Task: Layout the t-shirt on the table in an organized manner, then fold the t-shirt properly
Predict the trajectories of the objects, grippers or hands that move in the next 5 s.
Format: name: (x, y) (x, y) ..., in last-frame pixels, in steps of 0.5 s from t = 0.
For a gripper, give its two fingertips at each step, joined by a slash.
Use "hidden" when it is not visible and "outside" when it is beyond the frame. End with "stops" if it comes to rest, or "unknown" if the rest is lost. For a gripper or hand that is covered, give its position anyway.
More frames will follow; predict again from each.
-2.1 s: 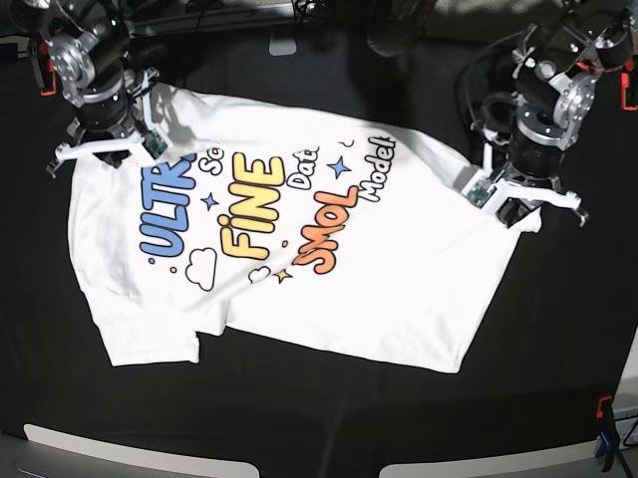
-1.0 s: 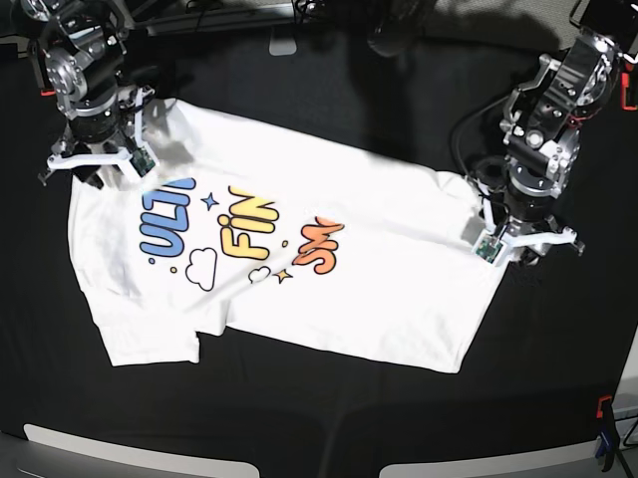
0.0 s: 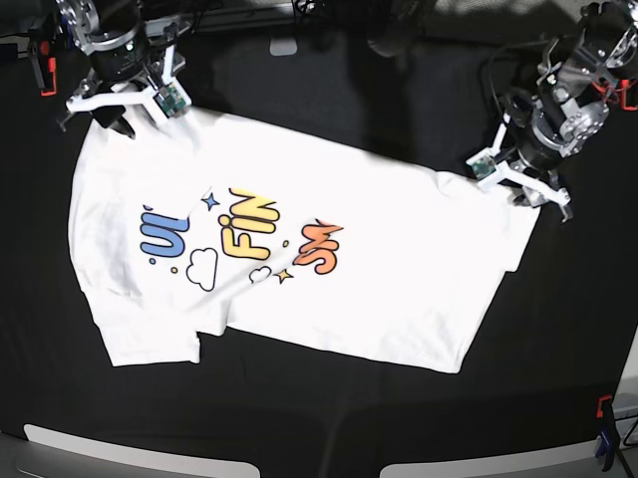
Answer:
white printed t-shirt: (280, 236) (280, 236) (279, 235) (279, 235) (279, 234) (282, 231) (301, 217) (322, 192) (316, 175) (315, 169) (316, 167)
robot's left gripper: (523, 206)/(510, 182) (514, 213)/(500, 190) (508, 205)/(500, 193) (508, 204)/(500, 192) (508, 204)/(500, 192) (520, 214)/(519, 213) (543, 189)/(542, 187) (566, 126)/(565, 124) (555, 90)/(554, 89) (567, 82)/(555, 67) (604, 74)/(586, 56)
robot's right gripper: (153, 119)/(126, 139) (153, 118)/(127, 138) (153, 81)/(130, 101) (90, 103)/(72, 121) (119, 85)/(105, 99) (89, 107)/(88, 108) (97, 88)/(96, 89) (81, 96)/(80, 98) (79, 55)/(78, 57) (67, 50)/(61, 64) (109, 17)/(100, 40)

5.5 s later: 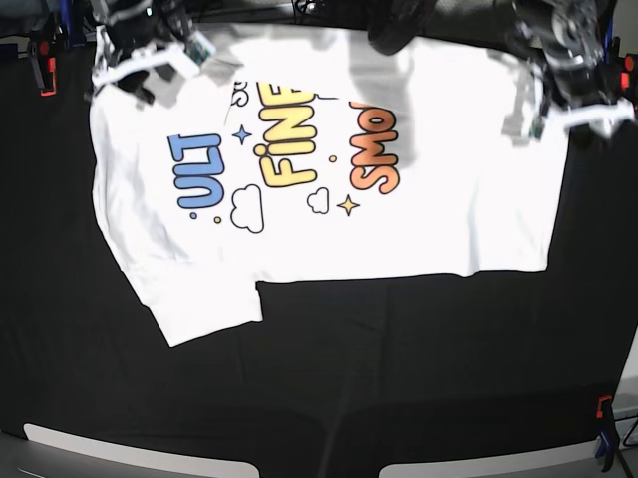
robot's left gripper: (609, 145)/(585, 131) (582, 283)/(553, 276) (569, 279)/(551, 285) (543, 258)/(529, 263) (523, 260)/(511, 264) (521, 259)/(521, 259) (521, 261)/(521, 261) (521, 260)/(521, 260) (521, 260)/(521, 260) (522, 261)/(521, 261) (527, 304)/(527, 304)
robot's right gripper: (161, 86)/(142, 107) (148, 186)/(122, 200) (145, 193)/(119, 206) (145, 193)/(119, 206) (142, 197)/(116, 210) (153, 236)/(126, 247) (138, 309)/(116, 310) (149, 293)/(129, 289) (180, 294)/(179, 293) (208, 304)/(207, 304) (175, 333)/(175, 333)

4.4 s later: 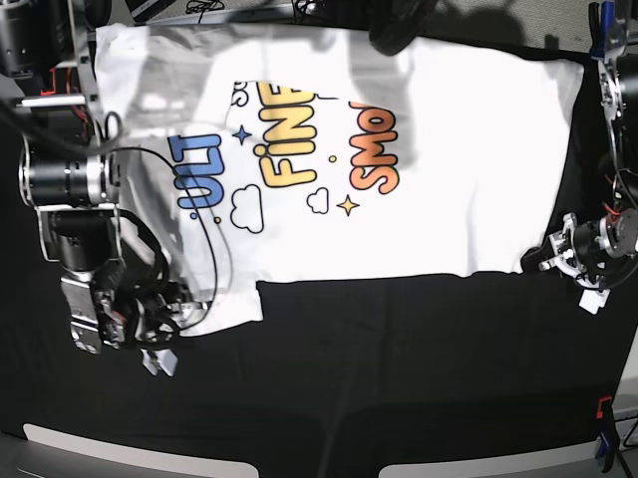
white printed t-shirt: (318, 164) (320, 167) (321, 172) (321, 172) (321, 173) (320, 175) (317, 192) (314, 213) (315, 207) (317, 182) (319, 167)
robot's left gripper: (521, 261)/(521, 261) (525, 291)/(524, 291) (527, 310)/(527, 310) (526, 309)/(526, 309) (526, 309)/(526, 309) (526, 309)/(526, 309) (528, 319)/(528, 319) (529, 317)/(528, 317) (513, 287)/(513, 287) (536, 234)/(535, 234) (544, 210)/(543, 210)
robot's right gripper: (203, 301)/(202, 301) (191, 320)/(190, 320) (182, 346)/(180, 346) (213, 311)/(189, 312) (214, 312)/(211, 313) (209, 323)/(208, 323) (187, 370)/(186, 370) (193, 369)/(192, 370) (205, 320)/(204, 321) (176, 224)/(176, 224) (138, 207)/(137, 207)

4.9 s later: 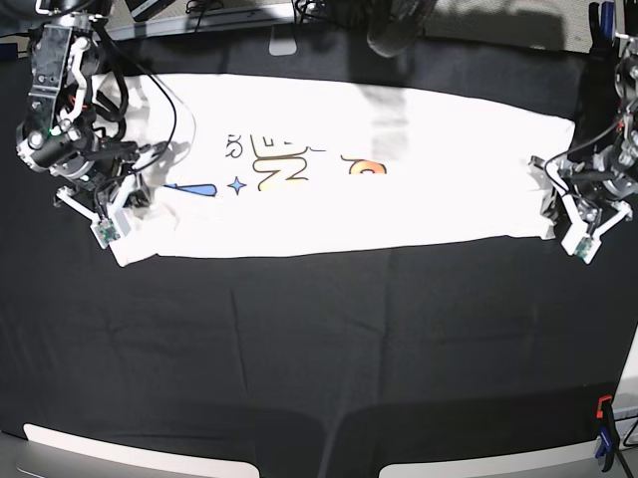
robot's left gripper: (546, 213)/(546, 213) (546, 212)/(546, 212) (548, 205)/(548, 205) (556, 203)/(537, 192) (593, 223)/(566, 212) (595, 284)/(565, 274) (540, 214)/(518, 205) (534, 177)/(515, 162) (565, 192)/(548, 178) (578, 192)/(558, 187) (551, 166)/(536, 165)
robot's right gripper: (141, 207)/(140, 208) (127, 209)/(126, 209) (116, 208)/(115, 209) (134, 186)/(108, 200) (136, 185)/(106, 201) (136, 185)/(106, 201) (136, 186)/(107, 202) (136, 186)/(106, 202) (136, 186)/(107, 202) (170, 201)/(140, 220) (209, 139)/(175, 155)

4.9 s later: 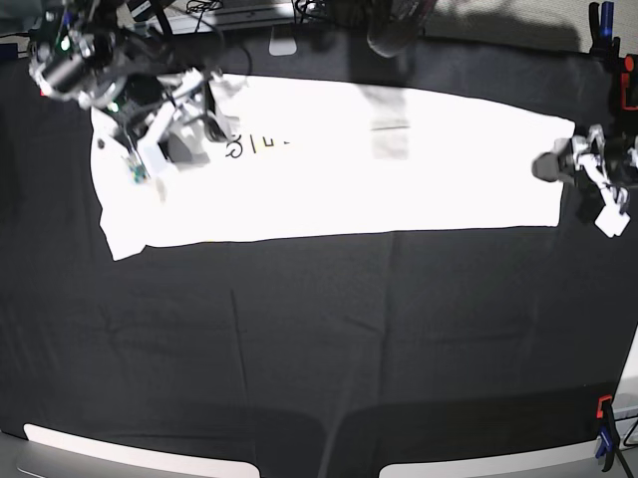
white printed t-shirt: (317, 160) (317, 160) (318, 160) (318, 160) (318, 160) (319, 161) (328, 165) (334, 169) (316, 167) (298, 165) (293, 164)
robot's left gripper: (554, 172)/(538, 171) (558, 169)/(543, 168) (559, 168)/(544, 169) (545, 153)/(531, 151) (527, 157)/(516, 156) (525, 165)/(525, 165) (552, 190)/(551, 189) (536, 196)/(534, 195) (430, 188)/(428, 187) (416, 189)/(415, 188) (399, 198)/(388, 184)
robot's right gripper: (218, 149)/(184, 166) (195, 147)/(159, 165) stops

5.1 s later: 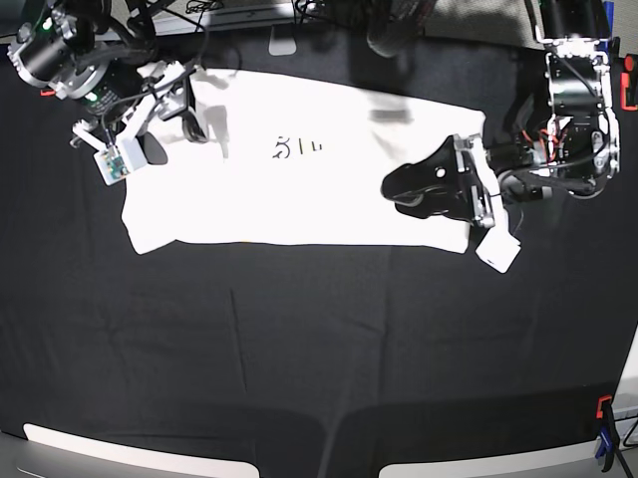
white printed t-shirt: (293, 164) (293, 164) (293, 164) (293, 164) (293, 164) (293, 164) (294, 164) (295, 164) (297, 164) (278, 181) (280, 186)
robot's right gripper: (195, 144)/(160, 161) (142, 164)/(107, 173) (70, 184)/(46, 176) (63, 197)/(32, 186) (54, 223)/(22, 209) (136, 189)/(108, 180) (160, 155)/(138, 147) (161, 149)/(141, 142) (166, 154)/(160, 152) (142, 195)/(140, 194) (171, 213)/(168, 213)

